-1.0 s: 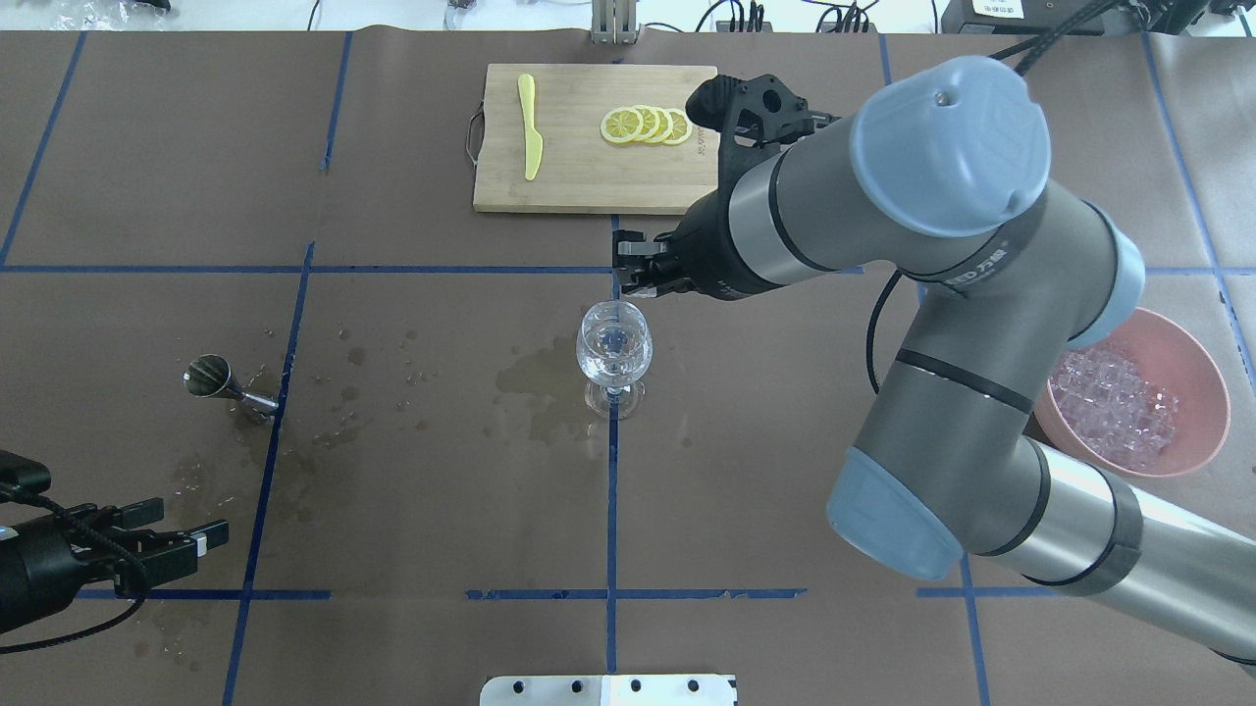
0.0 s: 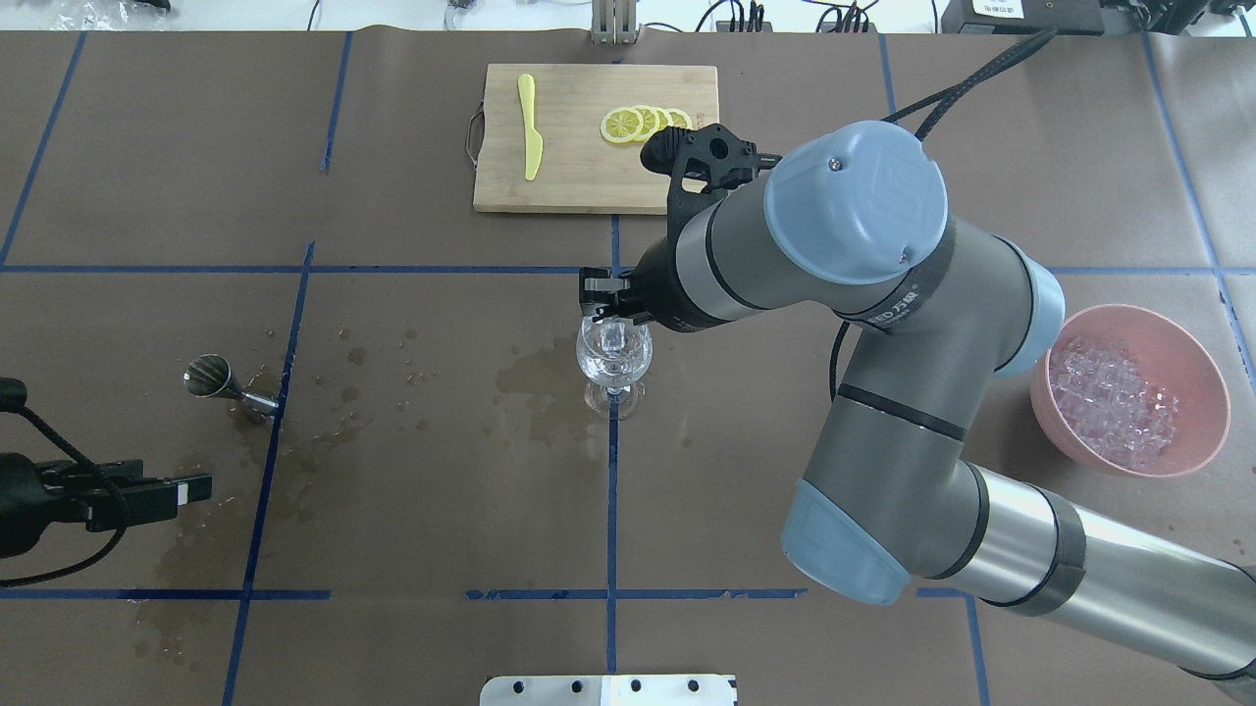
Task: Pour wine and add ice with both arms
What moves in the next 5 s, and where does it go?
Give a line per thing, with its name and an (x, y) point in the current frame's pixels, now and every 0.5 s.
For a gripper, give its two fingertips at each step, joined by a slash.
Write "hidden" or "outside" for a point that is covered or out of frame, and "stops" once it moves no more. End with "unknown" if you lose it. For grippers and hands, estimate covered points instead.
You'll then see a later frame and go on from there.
clear ice cube: (608, 324) (614, 347) stops
robot's left gripper: (145, 469)/(210, 482) (123, 433)/(190, 446) (65, 310)/(144, 334) outside/(59, 167) outside outside outside outside outside outside outside
robot's right gripper: (600, 310)/(630, 312) (583, 295)/(670, 302) (656, 252)/(743, 258) (788, 218)/(870, 211) (942, 197)/(1019, 178) (1035, 189)/(1110, 172) (1153, 178)/(1226, 167) outside outside outside outside

